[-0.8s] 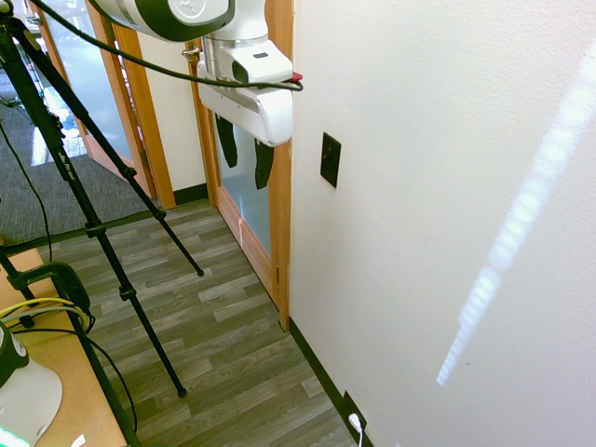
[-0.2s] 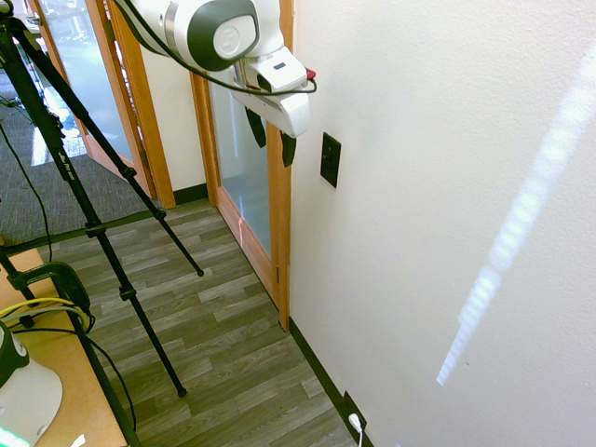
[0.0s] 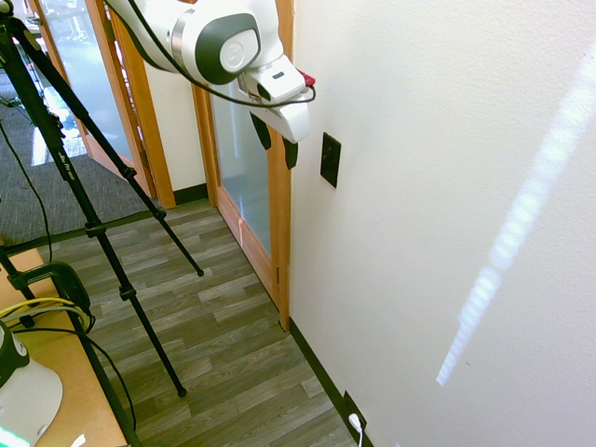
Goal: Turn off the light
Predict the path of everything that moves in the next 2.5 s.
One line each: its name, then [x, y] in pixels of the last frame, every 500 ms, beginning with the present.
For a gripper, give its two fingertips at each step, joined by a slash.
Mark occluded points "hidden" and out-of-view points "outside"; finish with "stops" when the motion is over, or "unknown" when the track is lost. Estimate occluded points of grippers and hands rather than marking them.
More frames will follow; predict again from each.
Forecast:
gripper: [292, 166]/[272, 149] [309, 165]/[295, 148] [322, 168]/[311, 151] [330, 157]/[324, 149] [327, 157]/[325, 155] [325, 162]/[325, 161]

